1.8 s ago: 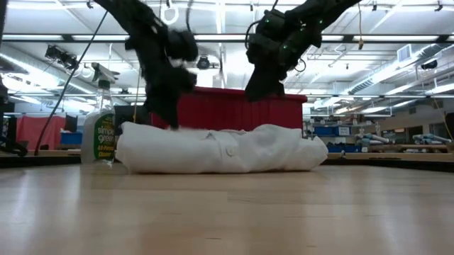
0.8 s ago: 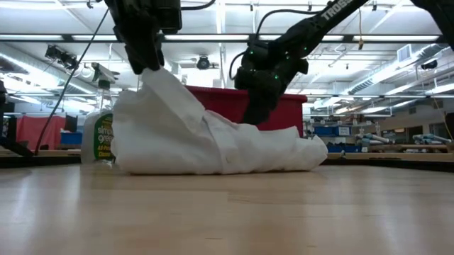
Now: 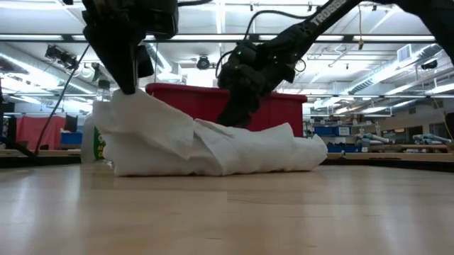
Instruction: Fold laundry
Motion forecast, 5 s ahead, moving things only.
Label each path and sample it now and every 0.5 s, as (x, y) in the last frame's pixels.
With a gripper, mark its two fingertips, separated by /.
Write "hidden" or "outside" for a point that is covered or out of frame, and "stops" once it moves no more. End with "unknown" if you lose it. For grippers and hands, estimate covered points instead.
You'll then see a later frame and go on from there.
white button-up shirt: (200, 142) (187, 140) (186, 140) (187, 141) (194, 128) (220, 132) (226, 139) (232, 145) (235, 149) stops
robot's left gripper: (128, 94)/(128, 94) (112, 88)/(112, 88) (108, 87)/(108, 87) (109, 88)/(109, 88) (132, 68)/(132, 68) (152, 91)/(152, 91) (175, 94)/(175, 94) (184, 114)/(184, 114) (199, 135)/(201, 137) (197, 99)/(204, 101) (208, 119)/(212, 118)
robot's right gripper: (216, 119)/(215, 127) (200, 115)/(196, 129) (210, 126)/(205, 137) (206, 140)/(206, 141) (235, 100)/(235, 100) (253, 99)/(254, 100) (263, 129)/(263, 129) (264, 131)/(264, 131) (271, 148)/(278, 150) (280, 136)/(296, 143) (279, 114)/(289, 121)

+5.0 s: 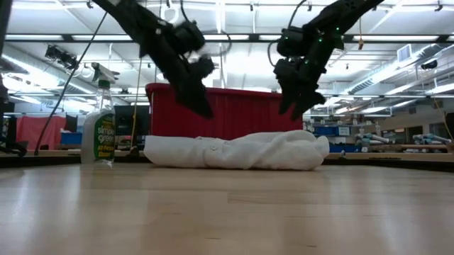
white button-up shirt: (238, 151) (238, 151) (238, 151) (240, 149) (240, 150) (240, 150) (240, 150) (240, 150) (240, 150) (242, 144) (244, 136)
robot's left gripper: (208, 119)/(212, 118) (197, 144)/(202, 145) (234, 110)/(238, 108) (242, 99)/(245, 97) (244, 96)/(245, 90) (271, 126)/(274, 122) (268, 120)/(268, 120) (264, 92)/(265, 91) (278, 134)/(282, 128) (267, 135)/(267, 135) (250, 71)/(250, 71)
robot's right gripper: (279, 114)/(289, 121) (293, 123)/(301, 131) (306, 144)/(316, 152) (283, 112)/(284, 135) (300, 107)/(305, 117) (306, 107)/(311, 117) (301, 102)/(308, 112) (311, 127)/(320, 138) (308, 106)/(315, 118) (312, 103)/(320, 115) (300, 122)/(307, 129)

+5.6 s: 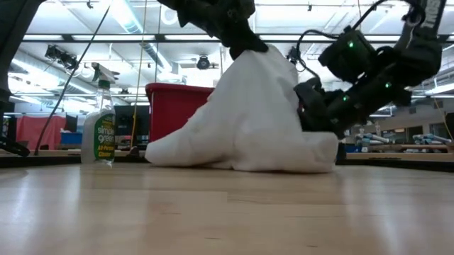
white button-up shirt: (248, 126) (259, 131) (274, 136) (297, 142) (294, 146) (294, 146) (294, 147) (294, 147) (299, 148) stops
robot's left gripper: (266, 49)/(266, 49) (286, 70)/(286, 70) (321, 73)/(321, 73) (356, 90)/(358, 88) (257, 105)/(258, 98) (246, 137)/(247, 132) (242, 156)/(242, 155) (251, 110)/(251, 110) (256, 116)/(256, 116) (246, 141)/(247, 142) (251, 102)/(255, 93)
robot's right gripper: (278, 150)/(283, 157) (289, 134)/(290, 143) (350, 107)/(353, 118) (378, 81)/(382, 93) (347, 78)/(351, 87) (312, 93)/(317, 100) (305, 91)/(309, 98) (311, 100)/(315, 107) (327, 115)/(331, 121) (337, 117)/(342, 123) (337, 105)/(341, 110)

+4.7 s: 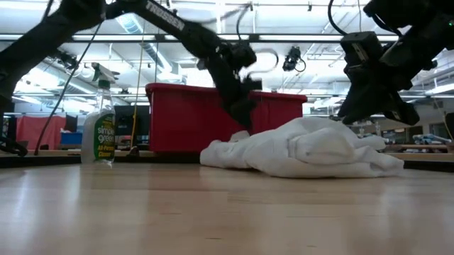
white button-up shirt: (300, 151) (300, 151) (297, 151) (294, 150) (292, 150) (292, 150) (294, 150) (298, 150) (282, 140) (260, 112) (248, 96)
robot's left gripper: (247, 127)/(251, 130) (250, 122)/(251, 112) (265, 156)/(262, 155) (235, 111)/(229, 100) (185, 126)/(191, 114) (176, 144)/(191, 130) (181, 165)/(200, 150) (213, 155)/(222, 146) (230, 94)/(230, 94) (232, 38)/(232, 38) (243, 22)/(243, 22)
robot's right gripper: (339, 116)/(344, 123) (335, 113)/(339, 118) (343, 140)/(347, 144) (348, 115)/(352, 121) (303, 122)/(310, 131) (286, 143)/(301, 157) (278, 153)/(291, 164) (271, 157)/(277, 163) (268, 110)/(268, 112) (273, 57)/(273, 58) (263, 37)/(263, 38)

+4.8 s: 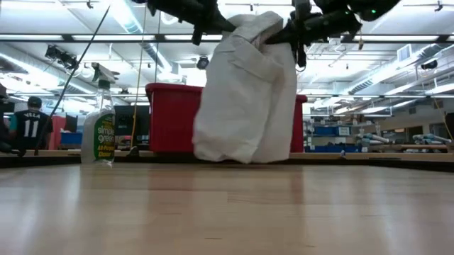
white button-up shirt: (247, 95) (250, 98) (253, 101) (246, 113) (247, 121) (244, 135) (250, 145) (253, 145) stops
robot's left gripper: (235, 28)/(235, 28) (255, 19)/(255, 19) (243, 28)/(243, 28) (204, 72)/(204, 71) (208, 73)/(208, 73) (205, 114)/(206, 113) (211, 150)/(212, 149) (211, 118)/(217, 114) (217, 84)/(220, 74) (263, 84)/(270, 75) (281, 112)/(284, 110)
robot's right gripper: (265, 42)/(265, 43) (258, 28)/(258, 29) (264, 37)/(264, 39) (268, 91)/(268, 94) (266, 76)/(266, 78) (277, 123)/(278, 125) (295, 153)/(300, 159) (299, 142)/(313, 161) (329, 126)/(345, 141) (314, 114)/(321, 125) (316, 107)/(322, 117)

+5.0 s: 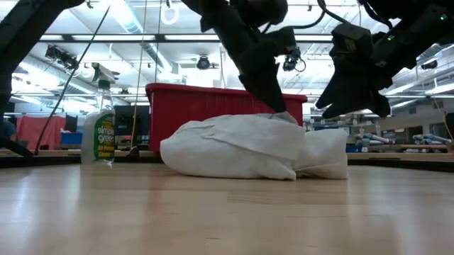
white button-up shirt: (253, 147) (253, 147) (254, 144) (263, 134) (263, 137) (262, 144) (262, 146) (262, 146) (265, 153) stops
robot's left gripper: (281, 112)/(284, 110) (289, 114)/(292, 116) (279, 134)/(279, 134) (281, 87)/(281, 87) (303, 96)/(303, 96) (301, 116)/(304, 115) (264, 98)/(269, 92) (240, 112)/(243, 109) (243, 141)/(248, 139) (245, 114)/(251, 109) (203, 82)/(207, 73)
robot's right gripper: (316, 107)/(322, 117) (309, 101)/(315, 110) (305, 95)/(311, 105) (313, 141)/(316, 144) (283, 145)/(286, 150) (298, 125)/(300, 130) (304, 96)/(306, 102) (273, 97)/(277, 101) (283, 155)/(286, 156) (280, 97)/(283, 101) (239, 78)/(242, 81)

